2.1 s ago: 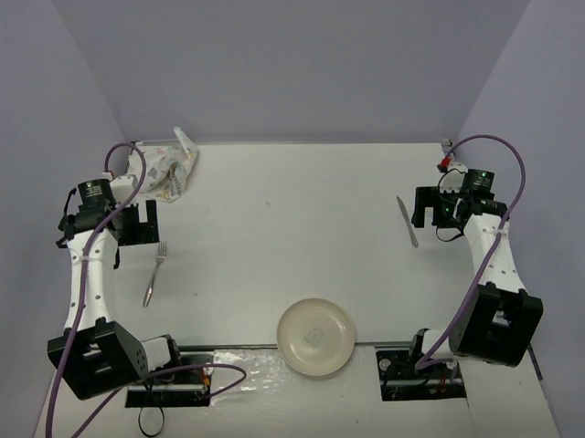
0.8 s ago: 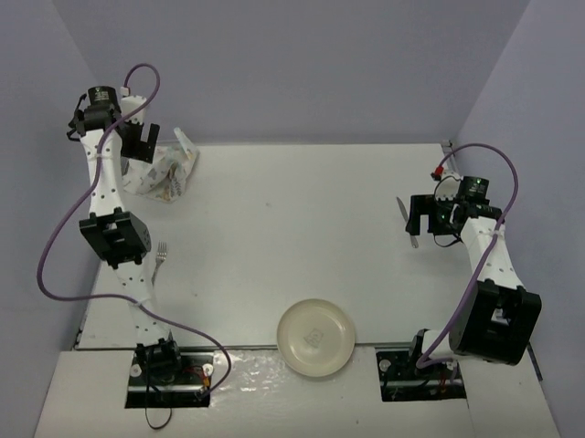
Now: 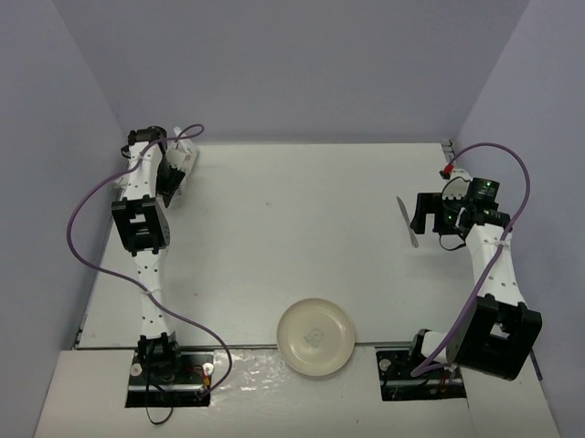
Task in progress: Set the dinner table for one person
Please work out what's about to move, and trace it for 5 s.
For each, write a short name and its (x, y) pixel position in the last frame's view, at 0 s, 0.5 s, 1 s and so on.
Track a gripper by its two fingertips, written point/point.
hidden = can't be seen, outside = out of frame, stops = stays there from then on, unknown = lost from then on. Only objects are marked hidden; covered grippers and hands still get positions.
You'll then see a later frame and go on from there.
animal-print cloth placemat: (162, 169) (162, 169) (162, 169) (162, 169) (168, 175) (192, 199) (195, 203) (195, 203) (210, 205) (268, 221) (300, 241)
robot's left gripper: (155, 201)/(169, 207) (169, 209)/(171, 210) (136, 173)/(162, 187) (142, 192)/(158, 203) (163, 212)/(166, 213) (220, 219)/(221, 221) (197, 196)/(210, 207) (166, 192)/(188, 199) (191, 215)/(205, 220) (294, 241)/(299, 249) (278, 216)/(286, 228)
robot's right gripper: (412, 224)/(444, 223) (416, 224)/(449, 223) (417, 225)/(451, 225) (431, 225)/(464, 229) (432, 224)/(465, 229) (430, 226)/(462, 231) (414, 223)/(446, 224) (387, 208)/(417, 199) (383, 220)/(411, 211) stops

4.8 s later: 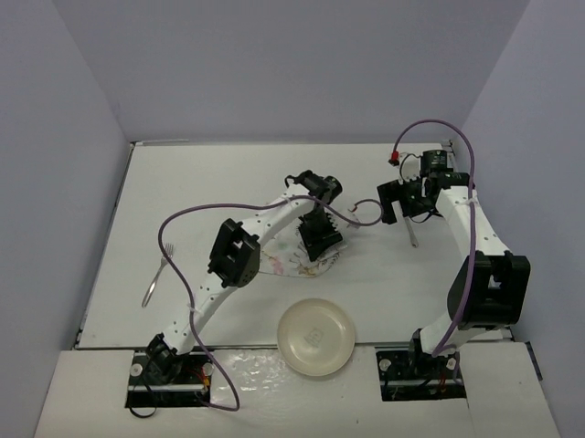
animal-print cloth placemat: (300, 241) (300, 241) (300, 241) (300, 241) (300, 241) (300, 241) (300, 241) (300, 238) (297, 229) (239, 219) (222, 226)
robot's left gripper: (307, 249)/(312, 260) (231, 191)/(244, 202) (225, 234)/(234, 247) (215, 253)/(224, 268) (237, 248)/(246, 263) (241, 248)/(249, 262) (235, 258)/(242, 272) (241, 260)/(243, 263) (245, 232)/(247, 234) (232, 150)/(233, 154) (223, 174)/(225, 177)
robot's right gripper: (382, 220)/(411, 209) (377, 221)/(405, 210) (351, 217)/(375, 201) (355, 218)/(380, 201) (365, 217)/(392, 201) (369, 216)/(396, 200) (369, 216)/(396, 201) (369, 217)/(396, 201) (367, 219)/(393, 203) (344, 231)/(364, 208) (341, 232)/(362, 209)

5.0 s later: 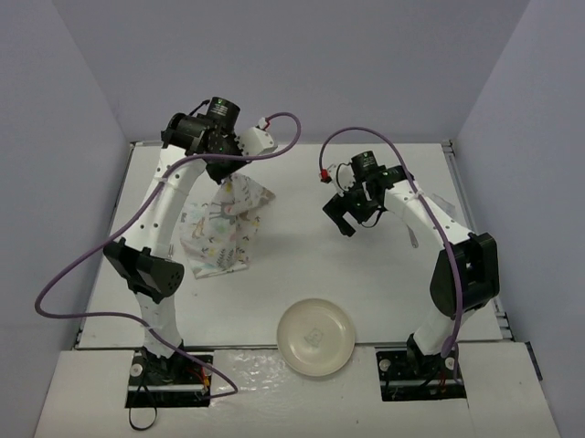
animal-print cloth placemat: (222, 226) (217, 228) (214, 231) (214, 232) (214, 232) (212, 231) (203, 230) (191, 227) (186, 212) (250, 153) (278, 189)
robot's left gripper: (223, 174)/(225, 177) (171, 177)/(174, 180) (161, 205)/(163, 207) (163, 208)/(166, 210) (163, 209)/(166, 211) (159, 204)/(162, 206) (147, 190)/(151, 193) (124, 181)/(128, 183) (120, 162)/(124, 164) (178, 140)/(181, 143) (185, 153)/(188, 156)
robot's right gripper: (341, 232)/(362, 209) (290, 195)/(309, 166) (247, 227)/(258, 196) (206, 239)/(215, 205) (220, 261)/(227, 233) (222, 264)/(227, 243) (214, 271)/(215, 266) (222, 268)/(222, 266) (255, 204)/(256, 202) (366, 100)/(367, 98) (401, 155)/(402, 154)

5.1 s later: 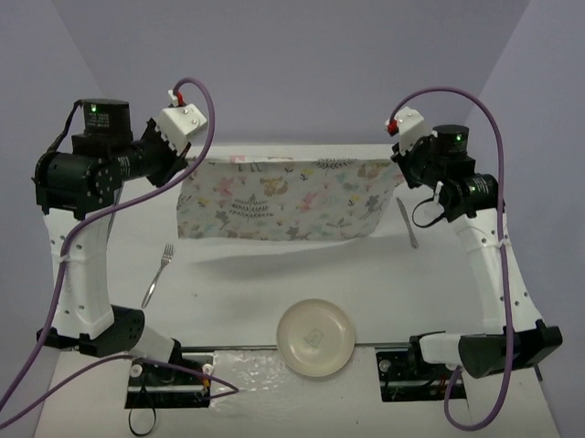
animal-print cloth placemat: (286, 198) (291, 215) (293, 220) (293, 222) (293, 222) (293, 222) (293, 222) (293, 221) (292, 220) (288, 218) (287, 218)
robot's left gripper: (182, 160)/(185, 164) (185, 165)/(188, 168) (201, 172)/(208, 178) (174, 138)/(199, 152) (216, 199)/(218, 201) (233, 227)/(235, 229) (230, 238)/(232, 240) (227, 246)/(229, 248) (228, 250)/(230, 252) (224, 244)/(225, 245) (218, 235)/(220, 236)
robot's right gripper: (403, 163)/(405, 162) (403, 167)/(404, 166) (366, 169)/(388, 157) (370, 166)/(398, 150) (374, 219)/(376, 217) (365, 226)/(367, 225) (369, 237)/(370, 237) (371, 233)/(373, 232) (364, 221)/(366, 220) (359, 226)/(360, 225) (362, 233)/(363, 231)

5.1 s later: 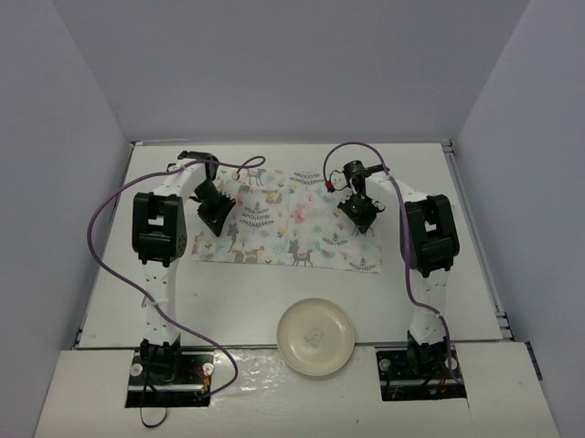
beige plate: (315, 337) (315, 337) (315, 337) (315, 337) (315, 337) (315, 340) (314, 344) (314, 321) (298, 203) (284, 218) (282, 216)
robot's left gripper: (218, 235)/(220, 236) (217, 242)/(219, 243) (218, 243)/(221, 245) (215, 230)/(222, 234) (183, 207)/(197, 216) (168, 242)/(182, 250) (166, 246)/(181, 254) (166, 246)/(181, 253) (168, 247)/(183, 254) (175, 242)/(189, 250) (184, 243)/(197, 251)
robot's right gripper: (362, 233)/(364, 231) (362, 233)/(365, 230) (361, 232)/(368, 226) (365, 215)/(375, 206) (353, 235)/(367, 222) (325, 290)/(331, 278) (322, 313)/(326, 303) (324, 309)/(324, 308) (317, 183)/(318, 181) (299, 219)/(300, 218) (304, 199)/(305, 198)

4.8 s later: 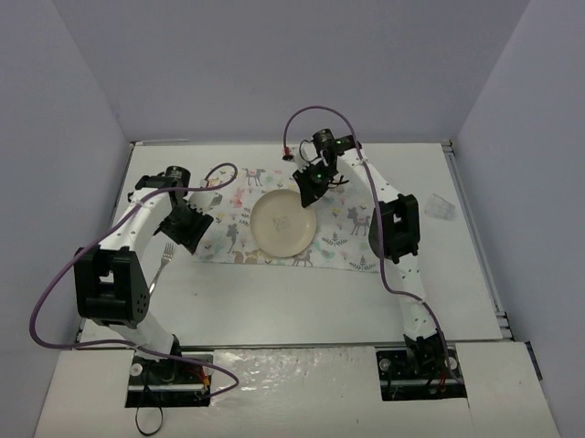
beige plate: (283, 223) (280, 203) (282, 196) (293, 184) (293, 182) (290, 201) (291, 205) (295, 206) stops
robot's left gripper: (181, 243)/(194, 251) (182, 245)/(195, 254) (182, 241)/(194, 251) (184, 236)/(196, 245) (184, 236)/(196, 245) (186, 236)/(198, 246) (186, 236)/(198, 246) (185, 213)/(197, 223) (185, 201)/(198, 212) (193, 224)/(205, 233) (213, 236)/(222, 242)
robot's right gripper: (302, 207)/(303, 206) (302, 186)/(303, 185) (307, 186)/(308, 185) (318, 171)/(319, 170) (318, 177)/(319, 176) (314, 191)/(315, 190) (316, 193)/(318, 192) (313, 200)/(330, 188) (321, 197)/(343, 180) (378, 197)/(406, 185) (405, 204)/(435, 198)

